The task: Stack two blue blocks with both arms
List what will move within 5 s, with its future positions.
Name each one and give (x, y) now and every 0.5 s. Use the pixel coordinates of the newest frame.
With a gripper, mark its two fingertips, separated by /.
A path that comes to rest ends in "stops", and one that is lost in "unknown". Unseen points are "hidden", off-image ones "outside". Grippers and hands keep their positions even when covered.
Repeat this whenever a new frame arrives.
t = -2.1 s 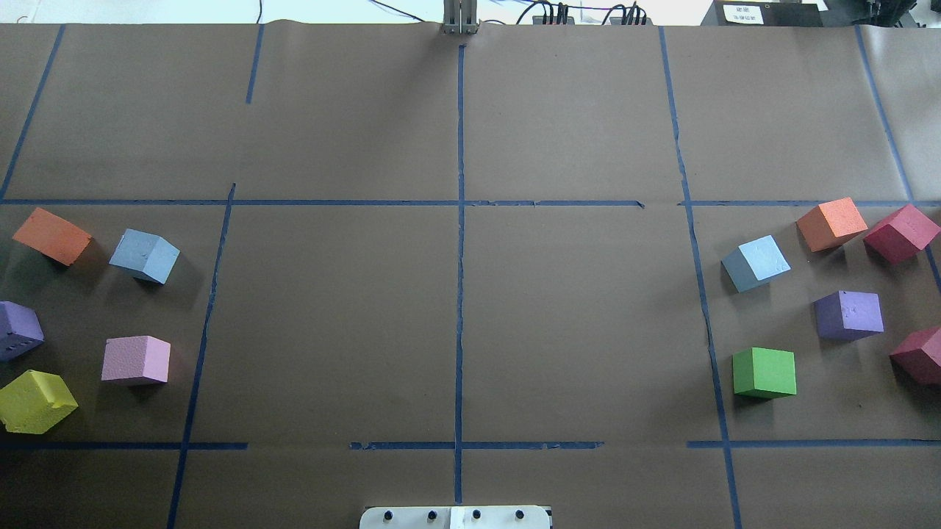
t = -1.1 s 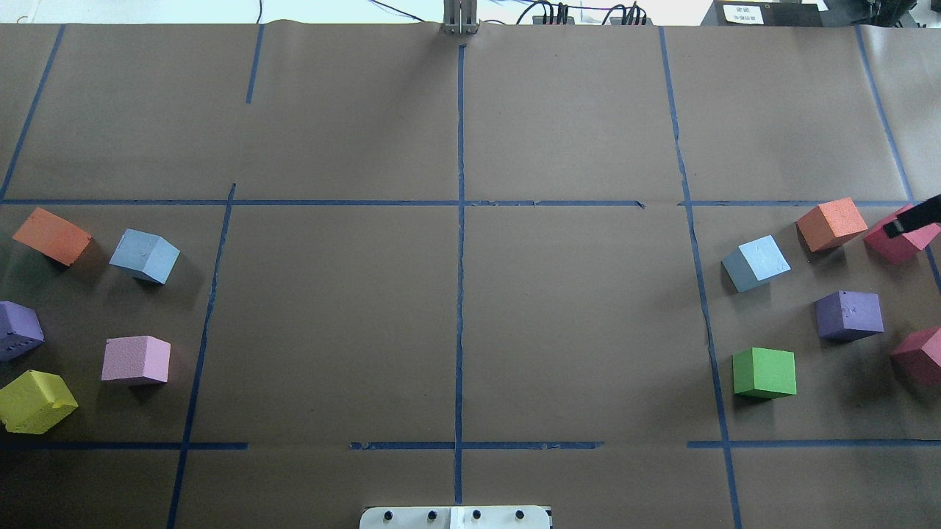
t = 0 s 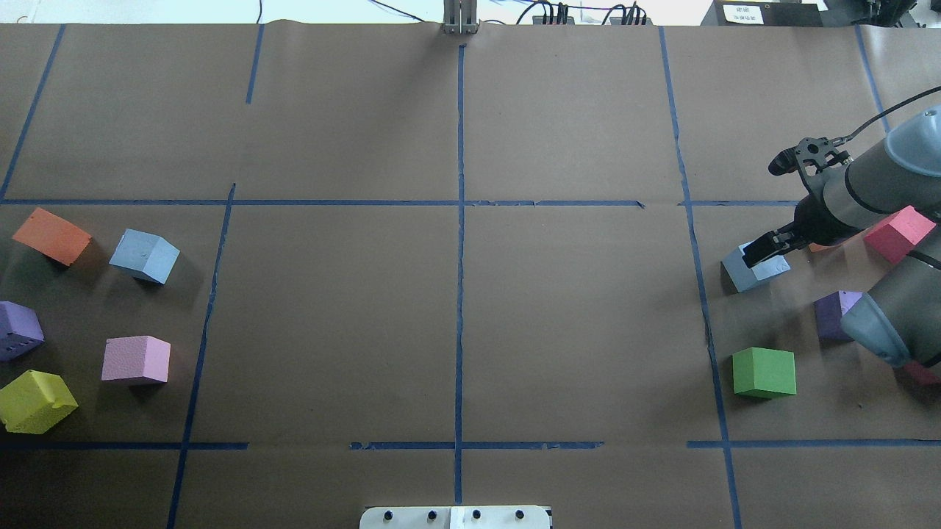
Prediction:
light blue block: (754, 263) (719, 253) (684, 243) (622, 237) (495, 242) (445, 245) stops
robot's left gripper: outside outside outside outside outside outside outside outside outside outside outside/(25, 212)
robot's right gripper: (746, 261)/(791, 244) (738, 275)/(782, 258) (721, 263)/(749, 253) (598, 240)/(631, 236) (461, 242)/(493, 244) (428, 248)/(464, 251) (413, 212)/(469, 217) (554, 128)/(617, 125) (825, 123)/(880, 102) outside outside

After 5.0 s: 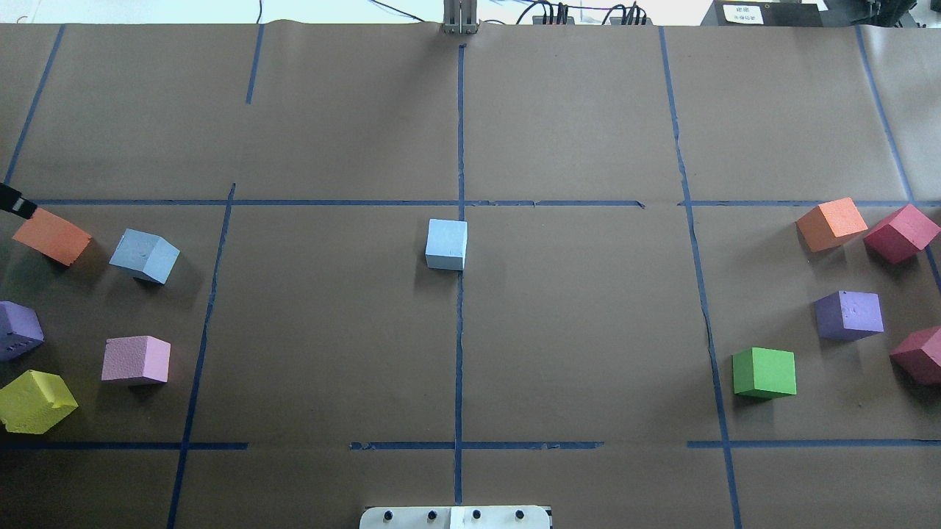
light blue block: (144, 256) (144, 256) (144, 256) (143, 255) (158, 244) (242, 219) (337, 209) (395, 222) (443, 232) stops
robot's left gripper: outside/(30, 214) (66, 227)/(115, 246) (104, 246)/(151, 261) (116, 257)/(161, 269) (139, 254)/(168, 261) (217, 208)/(248, 214) (355, 220)/(389, 222) (423, 239)/(457, 241) (429, 245)/(463, 248) (426, 241)/(461, 243) (421, 236)/(467, 239)

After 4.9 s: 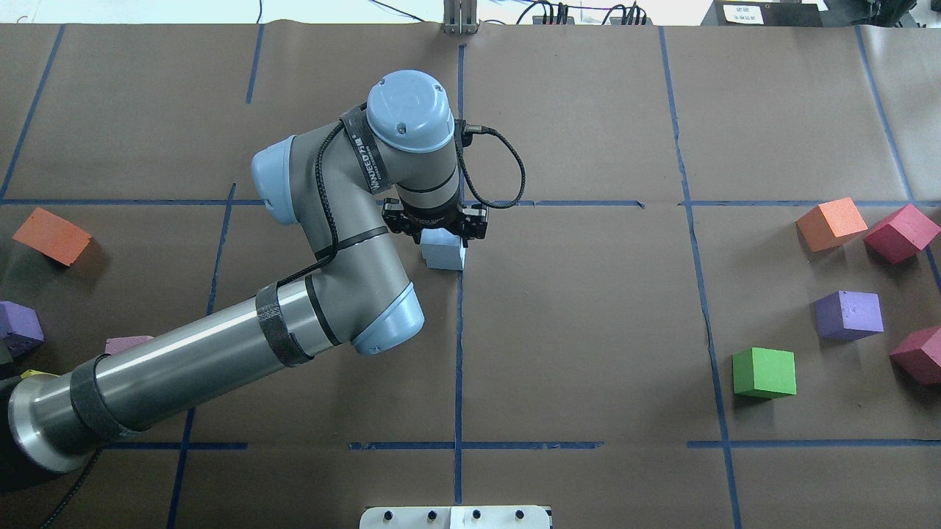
robot's left gripper: (423, 239)/(463, 242) (414, 214)/(471, 217) (330, 176)/(389, 186) (91, 121)/(144, 146) outside outside outside stops

